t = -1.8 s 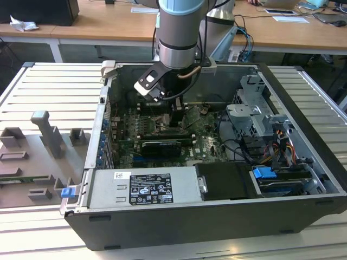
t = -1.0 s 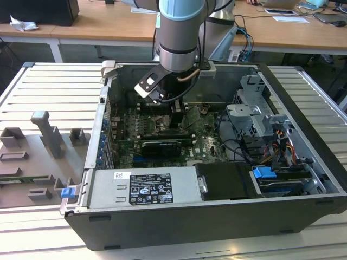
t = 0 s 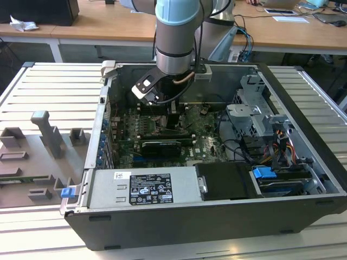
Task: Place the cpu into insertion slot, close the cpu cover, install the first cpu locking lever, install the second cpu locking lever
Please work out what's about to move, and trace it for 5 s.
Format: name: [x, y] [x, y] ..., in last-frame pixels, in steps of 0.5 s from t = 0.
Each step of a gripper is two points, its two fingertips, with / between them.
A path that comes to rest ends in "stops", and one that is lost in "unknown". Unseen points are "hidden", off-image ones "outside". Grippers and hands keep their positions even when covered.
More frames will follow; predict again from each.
gripper: [171, 130]/[169, 119] [170, 130]/[169, 119] [170, 131]/[169, 120] [170, 131]/[169, 120] [170, 131]/[169, 121] [170, 132]/[169, 119] [170, 131]/[169, 118] [170, 122]/[170, 122] stops

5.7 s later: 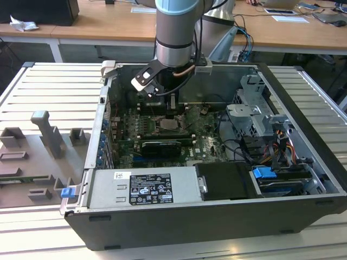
gripper: [170, 120]/[170, 120] [170, 119]/[170, 119] [170, 118]/[170, 118] [170, 117]/[170, 116] [173, 116]/[173, 116] [173, 113]/[173, 113] [173, 111]/[173, 111] [176, 111]/[176, 111] [177, 111]/[177, 111] [178, 108]/[178, 108] [180, 108]/[180, 108]

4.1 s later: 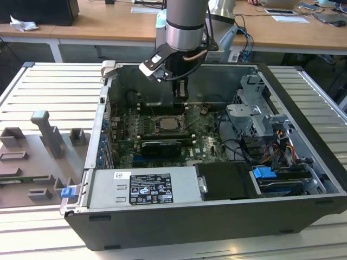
gripper: [177, 110]/[177, 110] [178, 108]/[178, 108] [181, 108]/[181, 108] [183, 106]/[182, 106] [185, 106]/[185, 105] [188, 105]/[188, 105] [191, 105]/[191, 105] [193, 106]/[193, 106] [194, 108]/[194, 108] [199, 109]/[199, 109] [201, 109]/[201, 109]

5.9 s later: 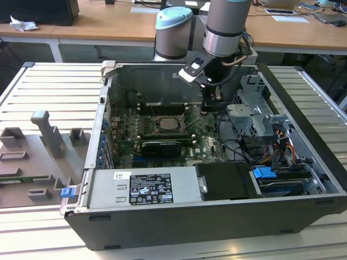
gripper: [206, 111]/[206, 111] [204, 113]/[204, 113] [202, 113]/[202, 113] [202, 113]/[202, 113] [201, 113]/[201, 113] [200, 113]/[200, 113] [200, 113]/[200, 113] stops

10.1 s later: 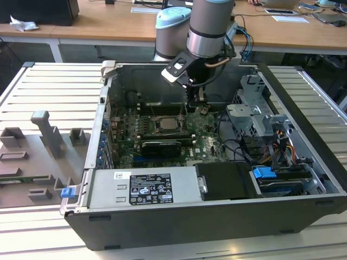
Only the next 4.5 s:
metal CPU socket cover: [181, 114] [172, 122] stops
gripper: [190, 113]/[190, 113] [187, 114]/[187, 114] [184, 115]/[184, 115] [179, 116]/[179, 115] [174, 116]/[174, 116] [171, 116]/[171, 116] [170, 116]/[169, 116] [169, 115]/[169, 115] stops

